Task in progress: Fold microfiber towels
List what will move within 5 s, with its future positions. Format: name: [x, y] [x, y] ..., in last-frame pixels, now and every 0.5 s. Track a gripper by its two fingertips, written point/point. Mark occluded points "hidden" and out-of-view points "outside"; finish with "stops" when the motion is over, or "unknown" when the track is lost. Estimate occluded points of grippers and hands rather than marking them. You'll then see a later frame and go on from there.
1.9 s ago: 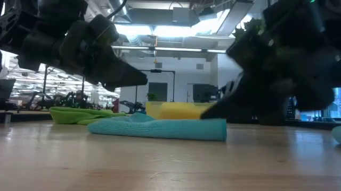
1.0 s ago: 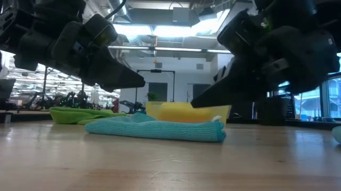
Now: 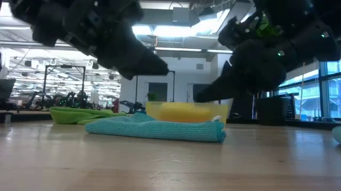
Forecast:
teal microfiber towel: [157, 129] [157, 129] [161, 129] [169, 129] [178, 129] [178, 129] [178, 129] [179, 129] [179, 129] [176, 128] [169, 126]
robot's left gripper: [166, 71]/[164, 68] [125, 92]/[119, 88] [94, 127]/[91, 130] [113, 126]/[113, 129] [128, 122]/[128, 124] [121, 101]/[116, 103] [124, 109]/[107, 121] [139, 118]/[119, 138] [149, 121]/[132, 140] [139, 135]/[132, 141] [129, 132]/[129, 132]
robot's right gripper: [195, 98]/[195, 98] [211, 109]/[211, 109] [214, 122]/[215, 122] [229, 134]/[229, 134] [261, 129]/[261, 130] [247, 100]/[246, 100] [241, 98]/[240, 99] [241, 98]/[240, 99] [240, 98]/[239, 99] [239, 97]/[238, 98] [240, 94]/[233, 94]

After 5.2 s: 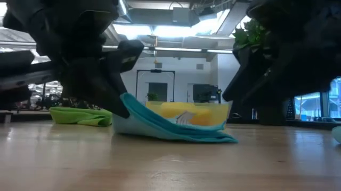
teal microfiber towel: [166, 125] [165, 122] [165, 117] [161, 113] [156, 111] [152, 109] [153, 110] [163, 106] [175, 109] [179, 114] [182, 115]
robot's left gripper: [129, 115]/[128, 115] [138, 109]/[138, 109] [148, 94]/[148, 94] [127, 91]/[127, 91] [112, 93]/[112, 93] [66, 91]/[66, 91] [111, 89]/[111, 89] [123, 92]/[123, 92] [142, 94]/[142, 94] [148, 103]/[148, 103] [151, 103]/[150, 102]
robot's right gripper: [242, 103]/[224, 97] [226, 141]/[209, 118] [211, 140]/[197, 113] [210, 137]/[201, 118] [204, 128]/[200, 123] [198, 85]/[198, 85] [195, 116]/[195, 116] [188, 95]/[188, 95] [208, 97]/[208, 97] [208, 110]/[208, 110] [210, 112]/[211, 112]

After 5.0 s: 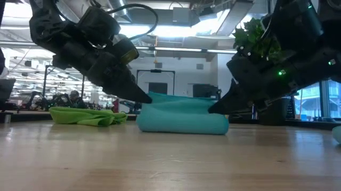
teal microfiber towel: [182, 115] [185, 115] [186, 115] [189, 119] [192, 122] [201, 123] [193, 132] [179, 131] [170, 130] stops
robot's left gripper: [150, 103]/[150, 103] [155, 96]/[154, 95] [153, 93]/[152, 93] [180, 104]/[181, 106] [175, 123]/[176, 125] [177, 128]/[179, 130] [168, 118]/[166, 121] [159, 96]/[154, 98] [151, 106]/[146, 108] [163, 106]/[161, 108] [163, 131]/[163, 135]
robot's right gripper: [210, 111]/[210, 112] [211, 112]/[212, 112] [210, 115]/[211, 116] [210, 118]/[211, 118] [210, 114]/[213, 114] [222, 78]/[228, 80] [233, 100]/[235, 101] [213, 127]/[213, 127] [191, 123]/[192, 122] [193, 91]/[193, 92] [199, 134]/[200, 133]

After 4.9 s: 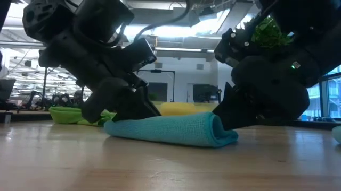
teal microfiber towel: [173, 131] [167, 129] [162, 128] [159, 127] [160, 127] [161, 126] [162, 125] [170, 120] [180, 115] [178, 115] [176, 117]
robot's left gripper: [163, 130]/[162, 134] [162, 92]/[161, 95] [115, 109]/[103, 116] [119, 105]/[104, 120] [133, 119]/[119, 137] [135, 125]/[122, 141] [131, 137]/[130, 138] [142, 122]/[142, 122] [154, 111]/[154, 111] [151, 113]/[151, 113] [140, 117]/[135, 121]
robot's right gripper: [198, 133]/[200, 132] [203, 140]/[203, 138] [194, 143]/[194, 141] [189, 143]/[189, 141] [189, 143]/[189, 141] [188, 143]/[189, 142] [188, 131]/[189, 130] [202, 83]/[199, 83] [188, 98]/[186, 92] [200, 115]/[199, 103] [202, 114]/[202, 113]

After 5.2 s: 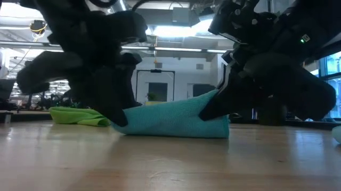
teal microfiber towel: [176, 119] [176, 120] [181, 111] [183, 85] [181, 63] [183, 74] [182, 88] [183, 92] [182, 96] [181, 100] [179, 103]
robot's left gripper: [134, 117]/[125, 124] [127, 124]/[116, 135] [132, 122]/[131, 123] [148, 67]/[148, 67] [155, 56]/[155, 56] [162, 65]/[162, 65] [164, 77]/[164, 77] [164, 84]/[164, 84] [164, 90]/[164, 90] [159, 93]/[157, 96] [154, 75]/[152, 79]
robot's right gripper: [202, 115]/[202, 114] [202, 116]/[202, 115] [205, 115]/[205, 114] [200, 66]/[200, 66] [197, 53]/[197, 53] [197, 65]/[197, 65] [197, 83]/[197, 83] [198, 88]/[198, 88] [200, 99]/[200, 99] [203, 105]/[204, 103] [207, 83]/[208, 82]

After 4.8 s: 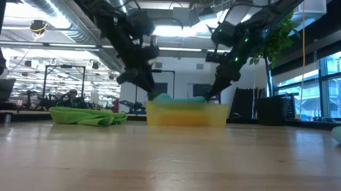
robot's left gripper: [154, 89]/[150, 93] [158, 58]/[156, 57] [135, 44]/[134, 41] [129, 47]/[129, 44] [130, 40]/[130, 36] [130, 37]/[129, 33] [129, 49]/[129, 46] [125, 33]/[122, 29] [120, 48]/[120, 45] [110, 86]/[110, 85] [112, 112]/[113, 114]
robot's right gripper: [210, 97]/[210, 95] [193, 65]/[194, 68] [205, 58]/[204, 59] [223, 44]/[223, 45] [221, 39]/[221, 39] [224, 23]/[224, 24] [224, 12]/[224, 12] outside outside [217, 11]/[217, 12] [217, 10]/[217, 11]

